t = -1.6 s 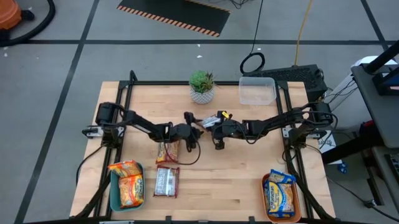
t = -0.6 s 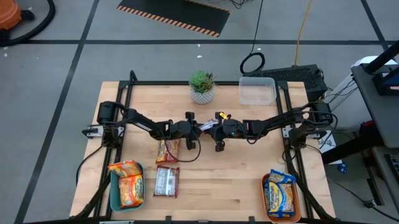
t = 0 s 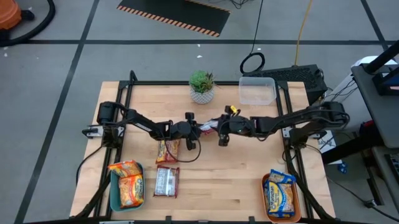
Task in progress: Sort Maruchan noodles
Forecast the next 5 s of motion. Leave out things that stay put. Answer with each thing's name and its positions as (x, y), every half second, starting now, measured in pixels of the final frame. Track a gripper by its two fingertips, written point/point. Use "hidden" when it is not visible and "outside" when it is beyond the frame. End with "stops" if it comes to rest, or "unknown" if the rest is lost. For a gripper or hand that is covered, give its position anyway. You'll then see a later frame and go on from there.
red Maruchan noodle packet: (208, 126) (208, 127) (208, 127) (208, 129) (209, 128) (215, 119) (225, 108) (246, 94) (263, 79) (264, 77) (259, 77)
robot's left gripper: (203, 125)/(203, 131) (204, 123)/(205, 129) (205, 126)/(206, 132) (205, 126)/(205, 132) (204, 124)/(205, 131) (200, 118)/(204, 130) (192, 116)/(197, 130) (191, 118)/(196, 131) (190, 122)/(194, 136) (192, 111)/(197, 124) (194, 109)/(199, 122)
robot's right gripper: (210, 126)/(212, 120) (215, 128)/(217, 119) (211, 133)/(212, 122) (208, 132)/(209, 125) (209, 131)/(209, 125) (216, 122)/(217, 117) (227, 109)/(230, 105) (247, 95)/(251, 91) (260, 81)/(265, 80) (261, 78)/(266, 78) (253, 80)/(258, 79)

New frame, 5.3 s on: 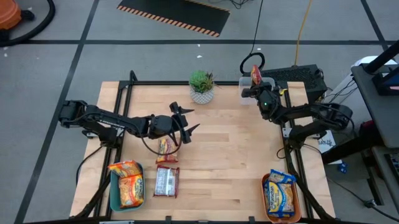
red Maruchan noodle packet: (256, 77) (253, 77) (252, 80) (253, 85) (254, 91) stops
robot's left gripper: (195, 110)/(199, 124) (195, 110)/(199, 124) (195, 111)/(199, 124) (195, 111)/(199, 124) (193, 113)/(198, 126) (184, 121)/(187, 134) (180, 124)/(186, 136) (180, 127)/(186, 138) (179, 129)/(185, 139) (175, 129)/(181, 140) (174, 135)/(178, 143)
robot's right gripper: (253, 78)/(258, 78) (250, 79)/(255, 79) (249, 78)/(254, 78) (247, 78)/(255, 78) (240, 77)/(249, 75) (239, 84)/(247, 78) (240, 84)/(248, 79) (236, 91)/(243, 85) stops

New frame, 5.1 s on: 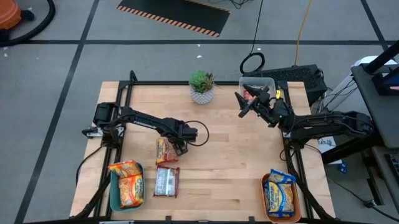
red Maruchan noodle packet: (166, 151) (166, 151) (169, 152) (177, 152) (183, 152) (182, 162) (181, 172) (180, 181) (182, 184) (184, 188) (183, 190)
robot's left gripper: (174, 136)/(177, 143) (175, 139)/(176, 140) (180, 141)/(180, 141) (189, 147)/(189, 147) (197, 156)/(197, 156) (198, 170)/(198, 170) (194, 179)/(194, 179) (193, 182)/(193, 182) (193, 182)/(193, 182) (192, 189)/(192, 189) (191, 197)/(191, 197)
robot's right gripper: (236, 92)/(243, 85) (236, 91)/(243, 85) (235, 92)/(242, 85) (228, 107)/(232, 97) (221, 131)/(220, 119) (216, 144)/(213, 132) (203, 157)/(199, 145) (199, 175)/(191, 163) (193, 182)/(185, 171) (192, 187)/(184, 178) (195, 192)/(188, 185)

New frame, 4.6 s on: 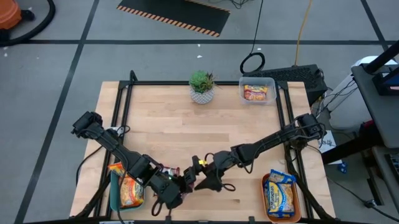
red Maruchan noodle packet: (184, 189) (183, 191) (183, 193) (182, 195) (181, 186) (186, 174) (186, 162) (197, 142) (220, 111) (243, 93) (261, 92)
robot's left gripper: (192, 191)/(192, 191) (191, 197)/(191, 197) (191, 196)/(191, 196) (191, 195)/(191, 195) (196, 189)/(193, 191) (196, 160)/(194, 169) (176, 141)/(177, 150) stops
robot's right gripper: (193, 189)/(185, 180) (196, 193)/(189, 186) (194, 189)/(190, 185) (192, 185)/(190, 183) (190, 179)/(188, 176) (190, 172)/(188, 169) (191, 156)/(190, 154) (203, 139)/(202, 137) (226, 109)/(226, 108) (250, 89)/(251, 88) (270, 81)/(271, 80)

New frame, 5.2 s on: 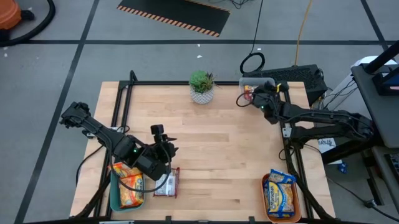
red Maruchan noodle packet: (260, 94) (260, 95) (261, 95) (262, 97) (261, 96) (256, 91) (252, 86) (252, 86) (253, 88) stops
robot's right gripper: (266, 82)/(268, 81) (255, 91)/(256, 90) (254, 99)/(258, 93) (255, 105)/(259, 97) (259, 101)/(261, 98) (258, 90)/(259, 90) (259, 81)/(259, 81) (260, 74)/(260, 74) (256, 80)/(256, 80) (253, 89)/(253, 89) (249, 98)/(253, 92)

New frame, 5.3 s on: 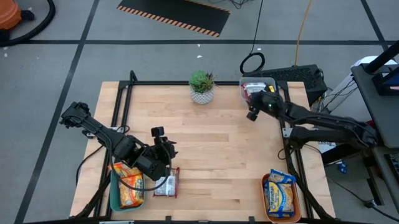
red noodle packet with white label: (166, 182) (166, 182) (166, 182) (166, 182) (166, 182) (166, 182) (167, 182) (167, 181) (168, 181) (171, 179) (177, 174)
robot's left gripper: (176, 143)/(178, 151) (177, 143)/(178, 152) (175, 172)/(174, 181) (165, 188)/(164, 196) (155, 192)/(156, 200) (154, 189)/(156, 197) (152, 190)/(155, 197) (150, 188)/(153, 195) (152, 187)/(154, 193) (155, 187)/(155, 187) (161, 178)/(161, 178)
robot's right gripper: (246, 99)/(251, 92) (238, 105)/(242, 98) (236, 109)/(240, 101) (236, 109)/(240, 101) (236, 110)/(240, 102) (236, 114)/(239, 106) (235, 121)/(237, 112) stops

